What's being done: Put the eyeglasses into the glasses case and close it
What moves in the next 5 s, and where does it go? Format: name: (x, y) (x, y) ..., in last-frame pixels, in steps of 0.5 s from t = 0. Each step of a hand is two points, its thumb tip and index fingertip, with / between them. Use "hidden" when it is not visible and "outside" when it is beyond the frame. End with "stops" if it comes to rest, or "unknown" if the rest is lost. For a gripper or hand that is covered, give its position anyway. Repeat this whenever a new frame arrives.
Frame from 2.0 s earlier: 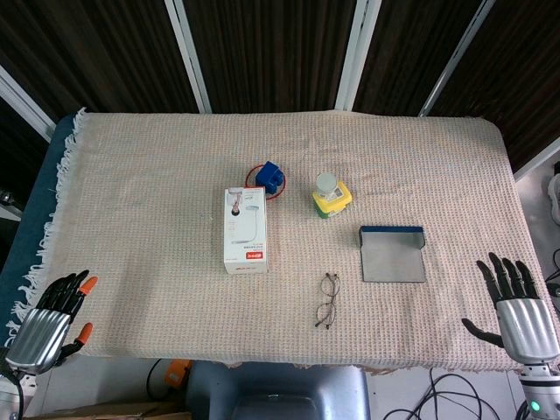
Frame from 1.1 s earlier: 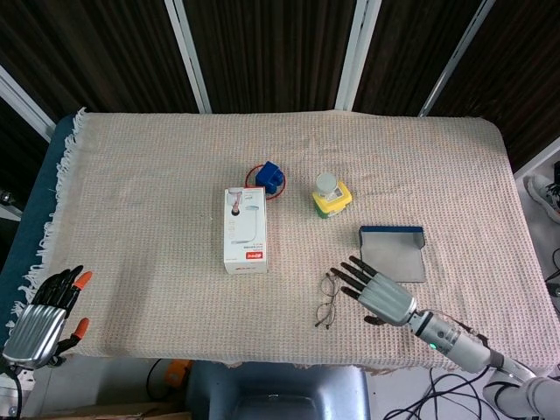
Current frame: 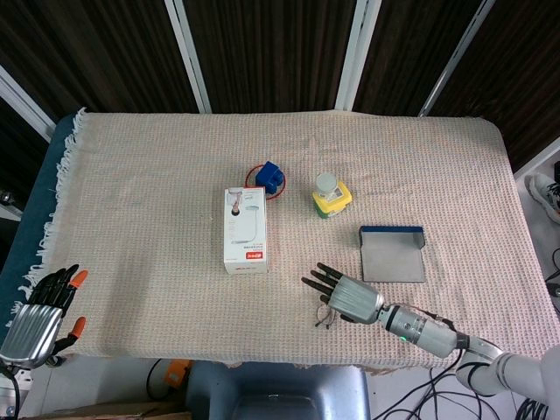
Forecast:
thin-framed eyeglasses: (328, 300) (332, 300) (333, 297) (353, 279) (395, 254) (394, 243) (394, 245) (397, 246) (395, 246) stops
right robot hand: (340, 316)/(321, 297) (336, 307)/(322, 295) (337, 304)/(324, 293) (356, 283)/(343, 273) (396, 256)/(385, 245) (396, 251)/(388, 239) (395, 250)/(391, 238) (398, 251)/(394, 239) (397, 252)/(393, 240) stops

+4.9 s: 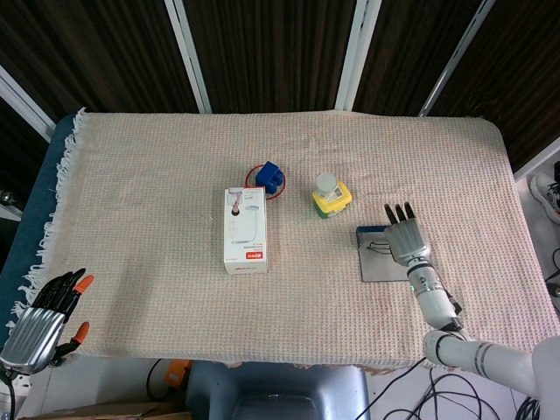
thin-framed eyeglasses: (392, 248) (394, 255) (393, 257) (390, 255) (388, 255) (388, 253) (388, 246) (387, 239) stops
right robot hand: (395, 253)/(390, 241) (393, 258)/(388, 230) (391, 259)/(384, 221) (391, 259)/(381, 215) (391, 264)/(379, 218) (384, 261)/(369, 212) (383, 252)/(367, 204) (382, 244)/(365, 197) (382, 242)/(363, 195) (385, 249)/(365, 200) (395, 269)/(377, 223)

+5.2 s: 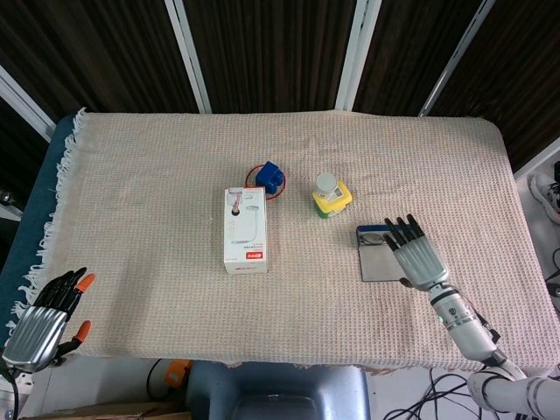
thin-framed eyeglasses: (386, 239) (386, 239) (386, 238) (384, 234) (382, 227) (380, 222) (383, 223) (386, 238) (385, 261) hidden hidden
blue glasses case: (390, 253) (390, 253) (390, 252) (390, 248) (387, 240) (385, 232) (387, 229) (388, 242) (388, 263) (394, 265) (403, 261)
right robot hand: (401, 280)/(384, 235) (396, 296)/(388, 261) (395, 285)/(390, 255) (395, 277)/(391, 252) (394, 267)/(392, 245) (393, 256)/(391, 234) (391, 248)/(389, 230) (389, 258)/(388, 243) (388, 278)/(386, 263) (403, 277)/(400, 257) (415, 269)/(412, 246)

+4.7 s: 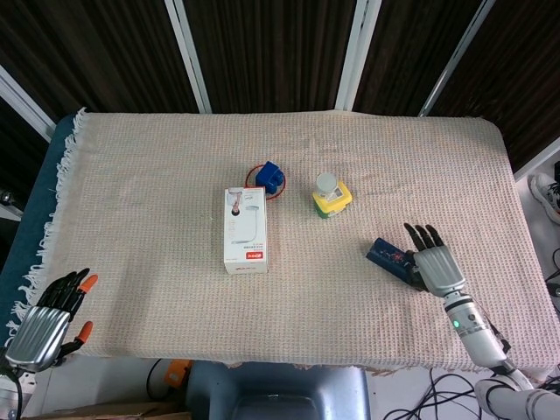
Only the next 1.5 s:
blue glasses case: (398, 263) (406, 259) stops
right robot hand: (412, 275)/(407, 252) (417, 265)/(416, 242) (420, 260)/(423, 229) (437, 292)/(447, 242)

